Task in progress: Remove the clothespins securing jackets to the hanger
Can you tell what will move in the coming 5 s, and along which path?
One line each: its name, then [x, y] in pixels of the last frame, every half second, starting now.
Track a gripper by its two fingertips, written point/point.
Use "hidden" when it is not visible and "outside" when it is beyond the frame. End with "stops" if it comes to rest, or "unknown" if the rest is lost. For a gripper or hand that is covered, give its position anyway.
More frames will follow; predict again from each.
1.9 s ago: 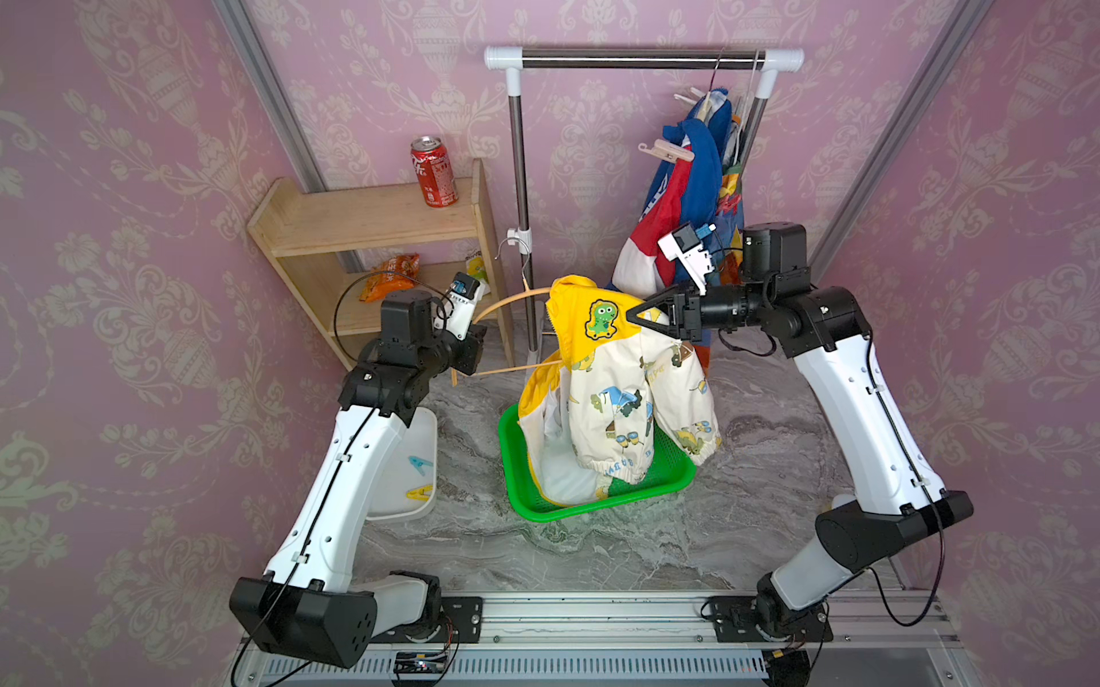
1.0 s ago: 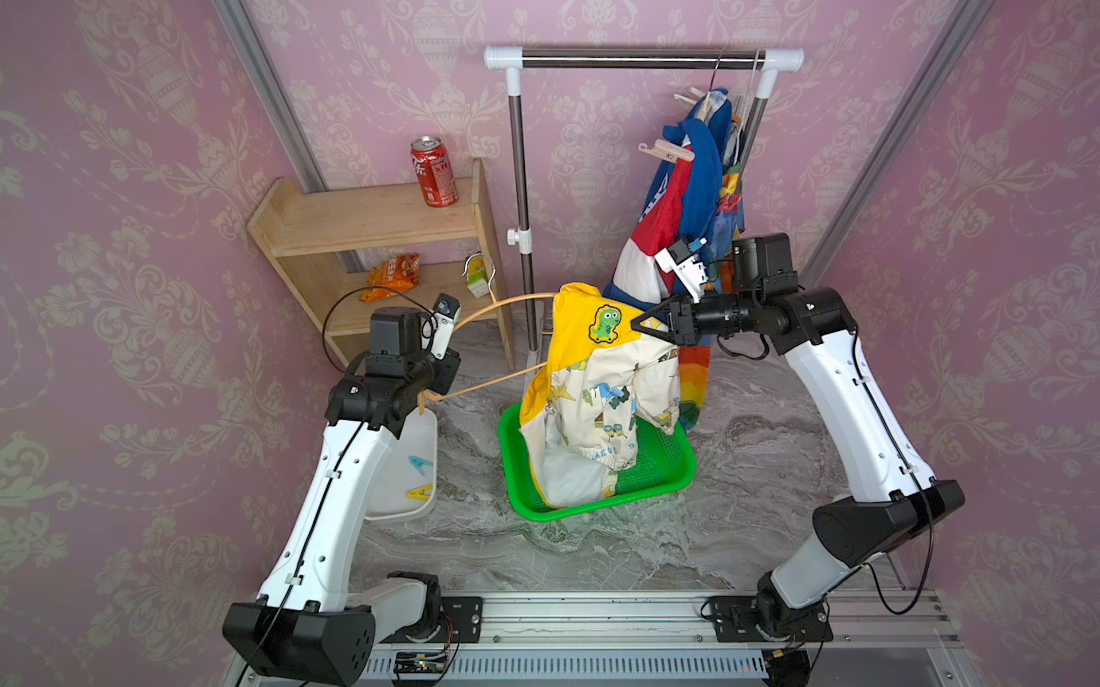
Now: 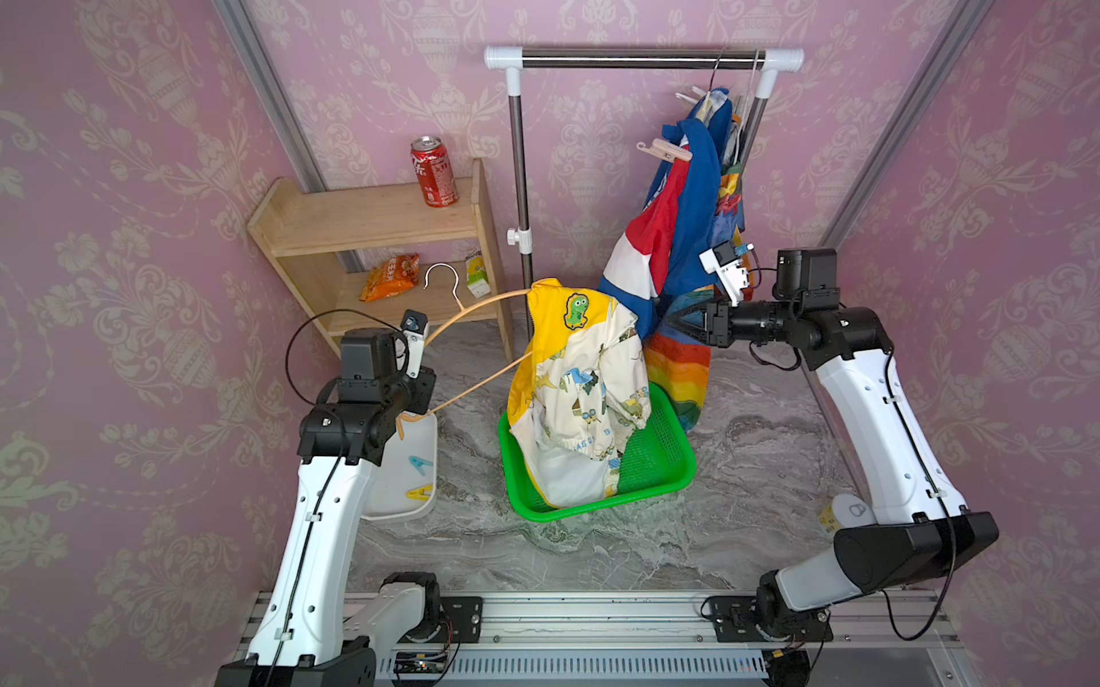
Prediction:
yellow and white dinosaur jacket: [576, 390] [570, 394] [565, 398] [561, 398] [560, 399] [560, 402] [571, 409] [585, 418] [599, 428] [596, 437] [590, 447]
orange hanger: [479, 342] [478, 351] [476, 360] [474, 364] [473, 368] [473, 369] [469, 370] [464, 371] [460, 372] [455, 376] [450, 380]
robot's left gripper: [411, 369]/[417, 370] [418, 384]/[424, 386] [418, 392]/[424, 394] [421, 396]/[427, 398] [420, 403]/[425, 405] [421, 398]/[427, 401] [405, 413]/[411, 415] [393, 412]/[399, 414] [398, 402]/[404, 404] [388, 415]/[394, 417] [386, 422]/[392, 423]
robot's right gripper: [666, 321]/[671, 318] [634, 354]/[645, 347] [630, 346]/[652, 334] [609, 352]/[628, 344] [590, 344]/[606, 338] [584, 354]/[586, 354] [638, 339]/[638, 339] [649, 353]/[650, 353] [659, 365]/[660, 365] [592, 413]/[592, 412] [603, 376]/[604, 375]

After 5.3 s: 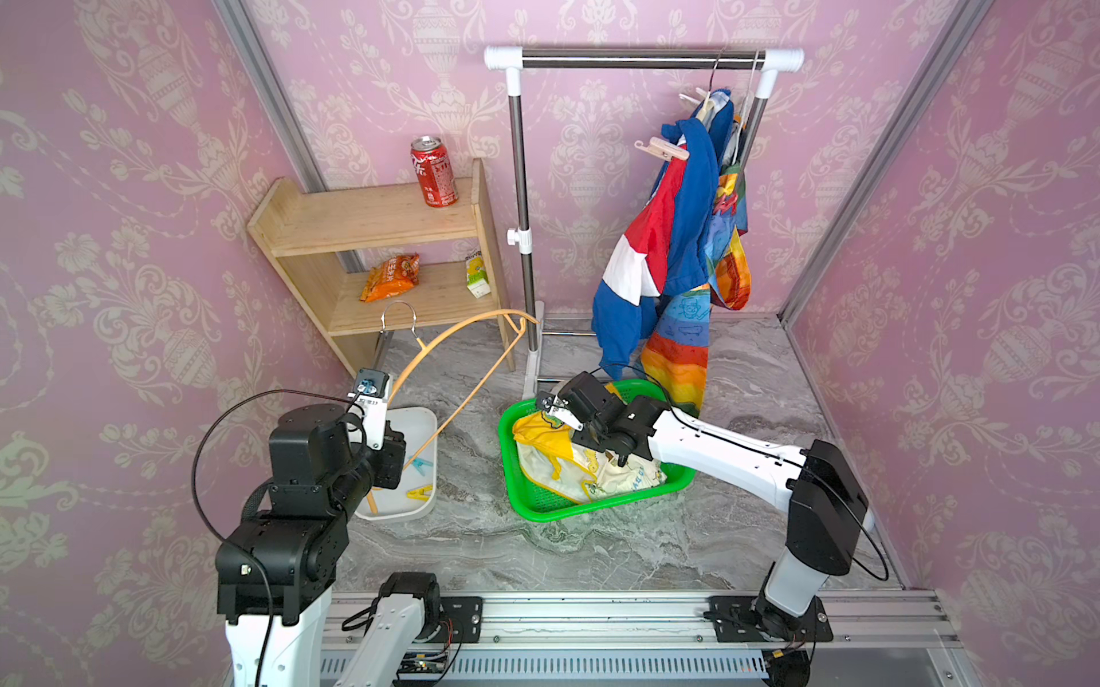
robot's left gripper: [382, 423]/[389, 425] [385, 421]/[391, 422] [386, 420]/[392, 421] [390, 411]/[396, 412] [394, 404]/[400, 405] [388, 411]/[394, 412] stops
robot's right gripper: [586, 413]/[586, 412] [576, 465]/[577, 464] [566, 465]/[591, 440] [573, 429]/[606, 406] [571, 480]/[602, 465] [572, 484]/[606, 467] [576, 476]/[613, 459] [564, 451]/[604, 436] [544, 381]/[581, 373] [552, 394]/[587, 384] [551, 392]/[585, 382]

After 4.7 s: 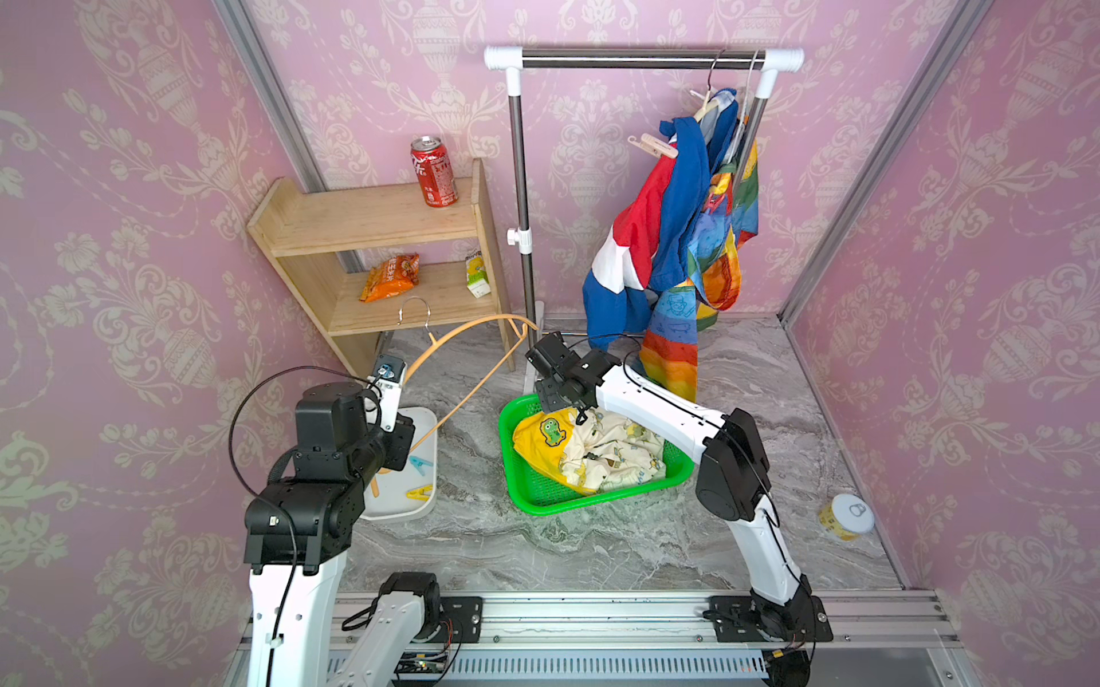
yellow and white dinosaur jacket: [589, 448] [589, 450] [589, 450] [589, 450] [591, 452] [603, 460] [608, 471] [602, 471] [591, 455] stops
orange hanger: [450, 380] [450, 383] [450, 385] [450, 386] [452, 383] [456, 376] [461, 371] [459, 373] [457, 373] [466, 373] [476, 376]
green plastic basket: [596, 445] [596, 445] [596, 445] [595, 443] [600, 447] [610, 455] [615, 465] [612, 462] [600, 447] stops
robot's left gripper: [389, 411]/[394, 413] [388, 413]/[394, 415] [387, 412]/[393, 414] [388, 413]/[394, 414] [390, 409]/[396, 411] [396, 402]/[401, 404] [402, 396]/[407, 398] [400, 400]/[406, 401] [398, 401]/[404, 403] [401, 399]/[407, 401] [416, 398]/[421, 401]
robot's right gripper: [551, 394]/[585, 383] [555, 394]/[581, 385] [562, 394]/[572, 391] [569, 392]/[569, 392] [609, 395]/[609, 395] [635, 444]/[635, 444] [616, 454]/[617, 454] [576, 463]/[577, 463] [551, 444]/[568, 433] [558, 411]/[596, 390] [547, 343]/[588, 317]

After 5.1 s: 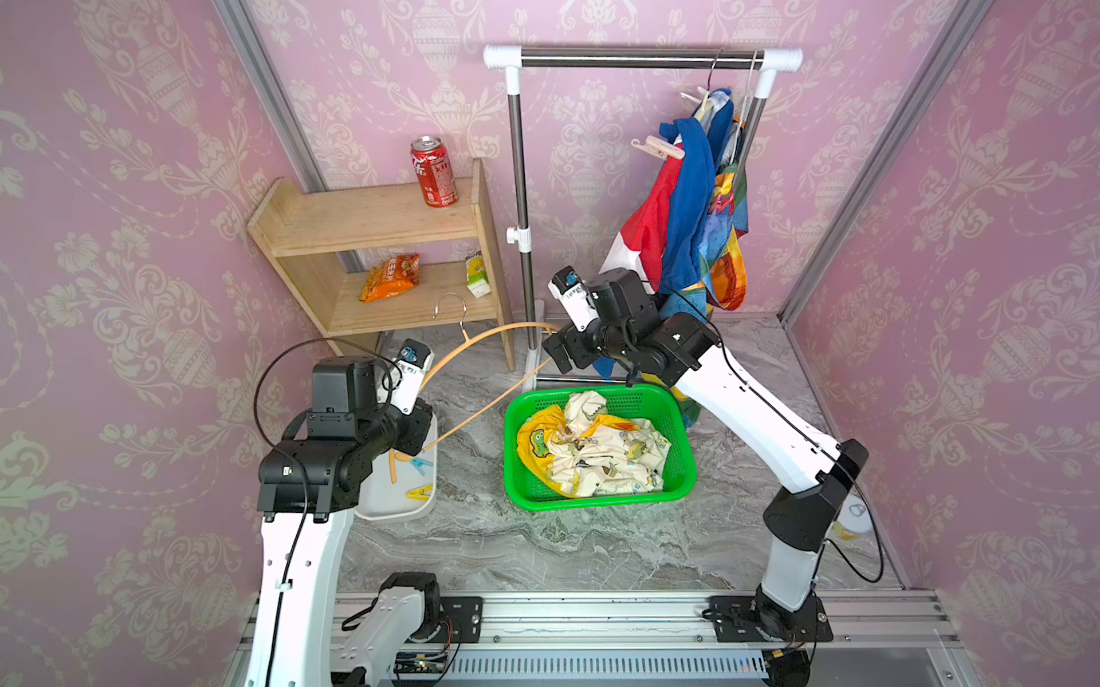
orange hanger: [478, 378] [486, 392] [492, 395] [499, 402] [498, 435] [501, 439] [502, 438] [502, 438] [502, 438] [502, 438] [507, 419]
robot's left gripper: [418, 403]/[423, 405] [423, 415]/[428, 417] [430, 413]/[434, 416] [425, 414]/[430, 418] [414, 376]/[438, 389] [421, 369]/[440, 379] [428, 399]/[457, 412] [431, 429]/[473, 446] [442, 425]/[477, 439] [456, 429]/[468, 435] [461, 424]/[463, 425]
robot's right gripper: [545, 344]/[583, 316] [544, 350]/[571, 317] [547, 365]/[560, 345] [558, 377]/[563, 368] [578, 379]/[578, 378] [585, 396]/[593, 389] [561, 401]/[581, 388] [543, 383]/[563, 371] [543, 371]/[576, 355] [557, 370]/[593, 354] [559, 365]/[596, 349]

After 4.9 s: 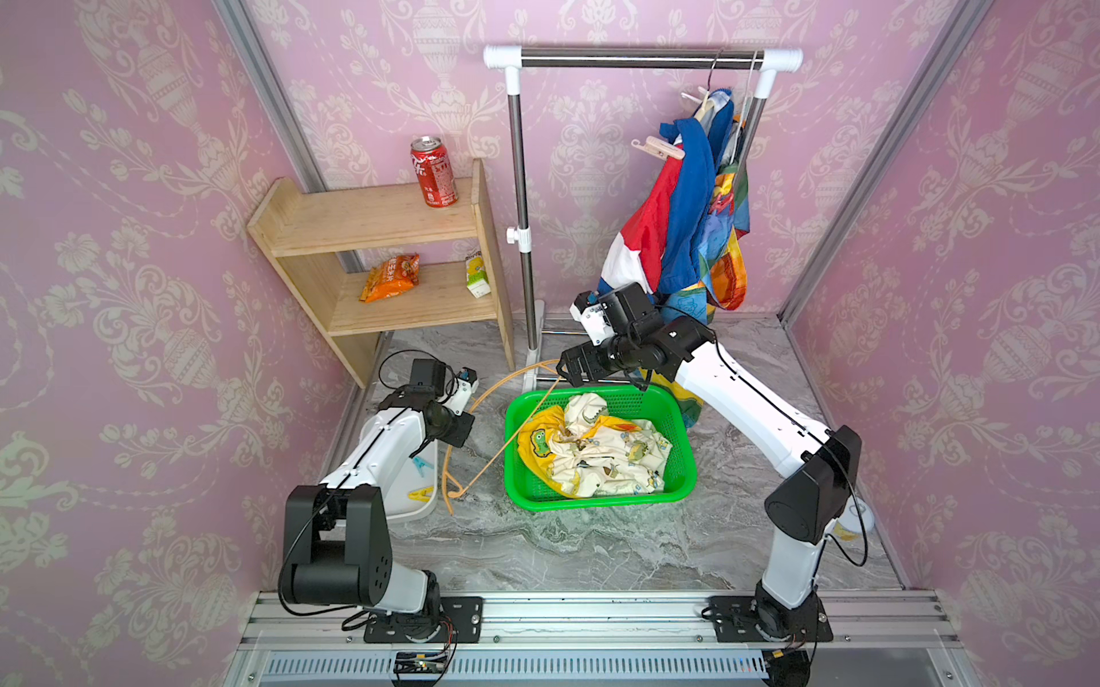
orange hanger: [500, 417] [524, 423] [521, 442] [521, 443] [522, 439] [522, 434] [543, 381] [570, 311] [598, 240] [613, 204] [675, 159]
robot's left gripper: [461, 427]/[464, 428] [477, 416]/[480, 418] [470, 427]/[472, 430] [473, 420]/[475, 423] [472, 415]/[474, 419] [466, 399]/[473, 414] [449, 353]/[483, 396] [426, 324]/[481, 356] [429, 296]/[488, 325] [437, 300]/[492, 330] [441, 300]/[496, 330]
robot's right gripper: [559, 369]/[595, 354] [558, 324]/[595, 300] [576, 408]/[601, 378] [562, 437]/[578, 410] [562, 435]/[568, 425] [560, 433]/[562, 430] [577, 418]/[579, 416] [595, 325]/[599, 322] [643, 266]/[646, 263] [680, 226]/[684, 224] [760, 189]/[766, 187]

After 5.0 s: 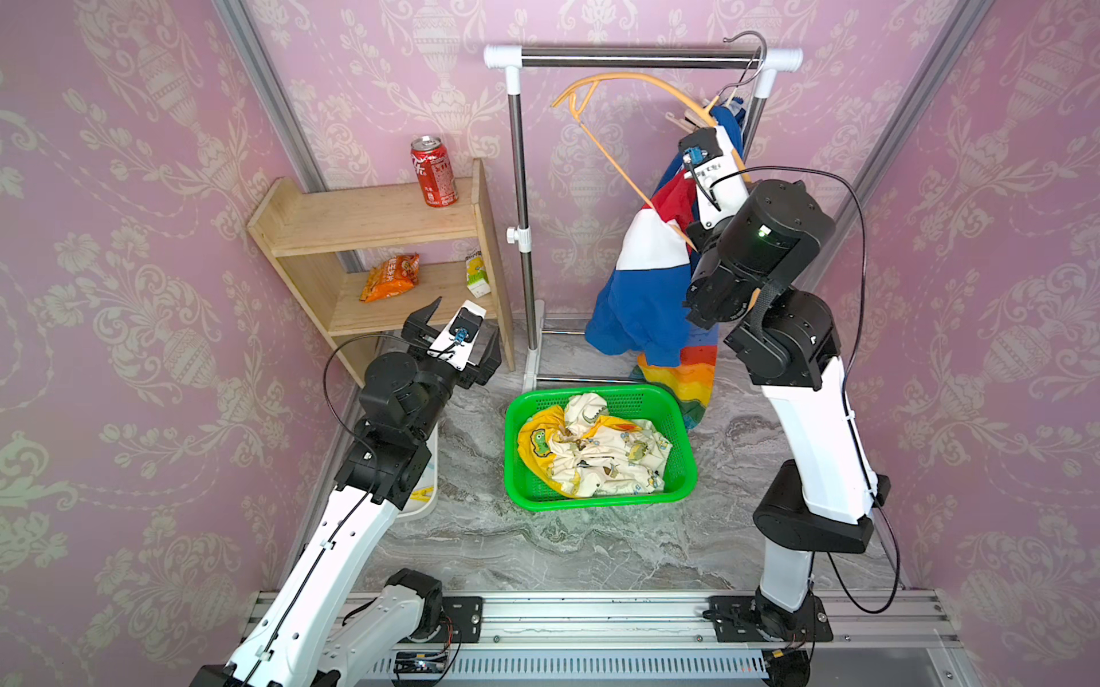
orange hanger: [679, 156] [586, 218] [610, 215] [606, 222] [601, 203] [611, 205] [617, 207] [619, 210] [616, 208] [633, 170] [625, 151]
robot's left gripper: [442, 300]/[496, 330] [436, 306]/[494, 336] [506, 230]/[542, 233] [562, 240]/[578, 231] [583, 200]/[584, 199] [606, 211]/[606, 210] [605, 187]/[605, 186] [607, 190]/[607, 190] [608, 188]/[608, 187] [604, 197]/[615, 169] [550, 247]/[580, 230]
robot's right gripper: [755, 187]/[761, 185] [646, 219]/[649, 217] [671, 237]/[675, 235] [664, 248]/[668, 246] [666, 247]/[672, 245] [732, 287]/[790, 279] [663, 320]/[707, 304] [664, 309]/[706, 296] [645, 307]/[650, 306] [657, 268]/[662, 266] [633, 255]/[638, 254]

